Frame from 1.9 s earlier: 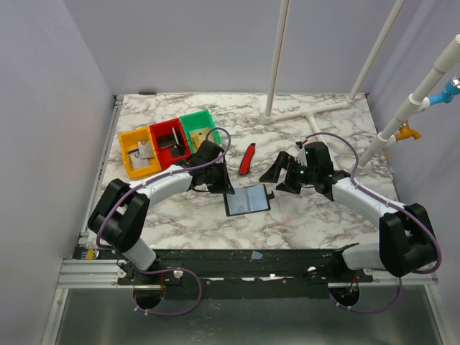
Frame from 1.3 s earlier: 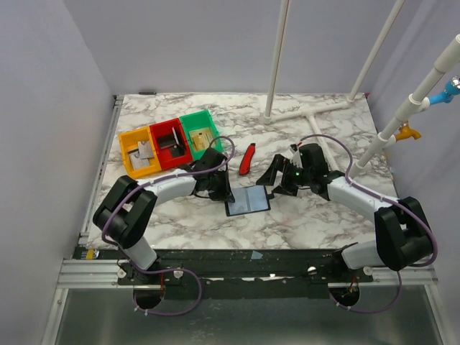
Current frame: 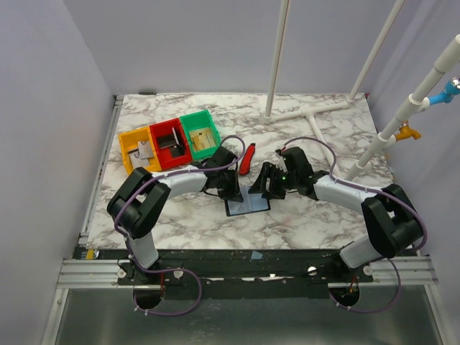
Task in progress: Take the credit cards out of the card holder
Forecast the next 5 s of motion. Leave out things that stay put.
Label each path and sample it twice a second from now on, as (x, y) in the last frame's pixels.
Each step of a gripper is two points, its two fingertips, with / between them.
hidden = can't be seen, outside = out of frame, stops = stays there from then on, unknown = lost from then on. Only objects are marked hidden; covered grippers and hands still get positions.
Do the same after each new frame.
robot's left gripper: (243, 200)/(243, 200) (243, 200)/(243, 200) (243, 200)/(243, 200) (243, 200)/(243, 200) (239, 196)/(239, 196) (239, 194)/(239, 194) (239, 191)/(239, 191) (239, 192)/(239, 192) (242, 195)/(242, 195) (252, 195)/(252, 195) (258, 197)/(258, 197)
robot's right gripper: (249, 191)/(262, 196) (247, 194)/(258, 197) (246, 195)/(253, 196) (249, 196)/(251, 196) (251, 196)/(251, 196) (249, 197)/(249, 197) (249, 197)/(249, 197) (248, 197)/(248, 197) (247, 195)/(254, 196) (262, 181)/(274, 183) (267, 182)/(278, 184)

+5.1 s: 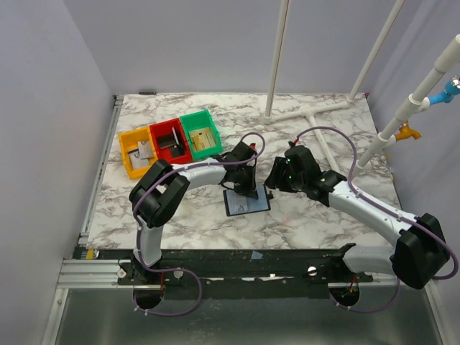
silver credit card: (238, 201) (238, 201) (238, 201) (240, 201) (244, 201) (246, 201) (249, 201) (251, 200) stops
robot's left gripper: (257, 197)/(257, 197) (236, 190)/(236, 190) (232, 196)/(232, 196) (233, 198)/(233, 198) (237, 198)/(237, 198) (239, 199)/(239, 199) (243, 198)/(243, 198) stops
robot's right gripper: (266, 182)/(278, 184) (252, 190)/(263, 192) (245, 196)/(254, 198) (243, 196)/(253, 198) (243, 196)/(252, 198) (248, 196)/(255, 199) (250, 197)/(255, 201) (256, 197)/(259, 200) stops

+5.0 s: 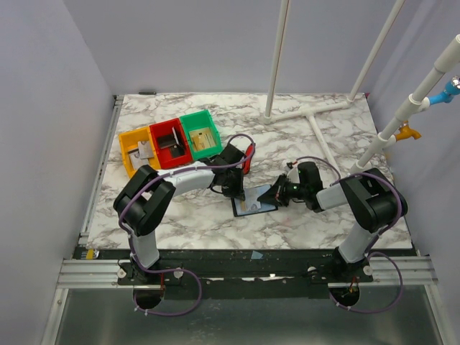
silver credit card: (253, 200) (256, 198) (259, 198) (261, 197) (263, 196) (263, 191) (260, 183) (257, 174) (255, 172) (250, 168) (185, 149)
robot's left gripper: (243, 198)/(243, 198) (242, 197)/(242, 197) (242, 197)/(242, 197) (240, 198)/(240, 198) (240, 197)/(240, 197) (235, 184)/(252, 181) (240, 186)/(255, 181) (250, 179)/(259, 173) (259, 173)/(259, 173) (251, 172)/(251, 172) (187, 154)/(187, 154)
robot's right gripper: (259, 199)/(259, 199) (262, 198)/(262, 198) (265, 198)/(265, 198) (268, 197)/(268, 197) (269, 195)/(269, 195) (268, 189)/(268, 189) (266, 181)/(266, 181) (264, 173)/(264, 173) (264, 171)/(264, 171) (264, 164)/(271, 175) (266, 170)/(276, 180)

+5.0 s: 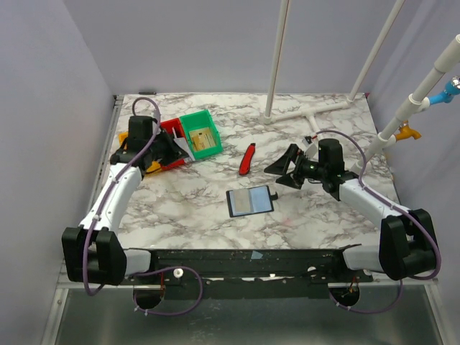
silver credit card: (185, 149) (144, 150) stops
robot's left gripper: (188, 154)/(188, 154) (142, 149)/(142, 149) (134, 143)/(134, 143) (140, 145)/(140, 145) (139, 146)/(143, 143) (132, 137)/(141, 131) (159, 143)/(176, 135) (207, 182)/(224, 178) (227, 189)/(241, 186) (236, 190)/(237, 190) (238, 194)/(238, 194)

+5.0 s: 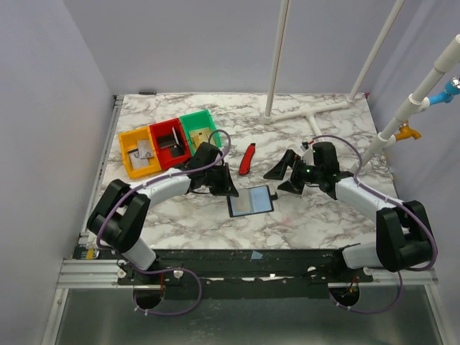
robot's left gripper: (238, 194)/(238, 194) (239, 196)/(239, 196) (238, 197)/(238, 197) (241, 201)/(241, 201) (246, 198)/(246, 198) (247, 198)/(247, 198) (248, 198)/(248, 198) (248, 198)/(248, 198) (243, 195)/(243, 195) (242, 196)/(242, 196) (246, 197)/(246, 197)
robot's right gripper: (265, 177)/(277, 187) (264, 177)/(277, 187) (263, 178)/(276, 188) (263, 178)/(276, 189) (259, 182)/(275, 190) (257, 191)/(260, 192) (249, 193)/(256, 194) (254, 196)/(254, 196) stops

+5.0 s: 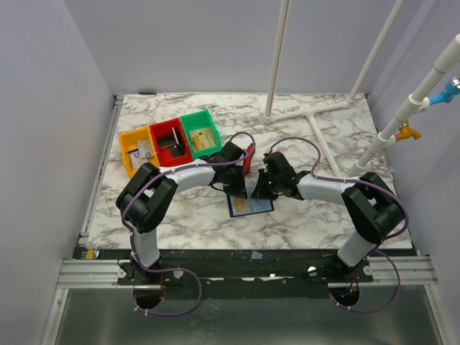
robot's left gripper: (247, 197)/(247, 197) (244, 196)/(244, 196) (245, 194)/(245, 194) (247, 195)/(247, 195) (250, 195)/(250, 195) (260, 195)/(260, 195) (261, 197)/(261, 197) (252, 188)/(252, 188) (237, 198)/(237, 198) stops
robot's right gripper: (253, 196)/(253, 196) (253, 196)/(253, 196) (253, 196)/(253, 196) (251, 195)/(254, 196) (258, 188)/(270, 190) (268, 181)/(280, 183) (269, 183)/(281, 185) (260, 186)/(271, 188) (247, 193)/(255, 194) (247, 195)/(254, 196) (247, 197)/(255, 198)

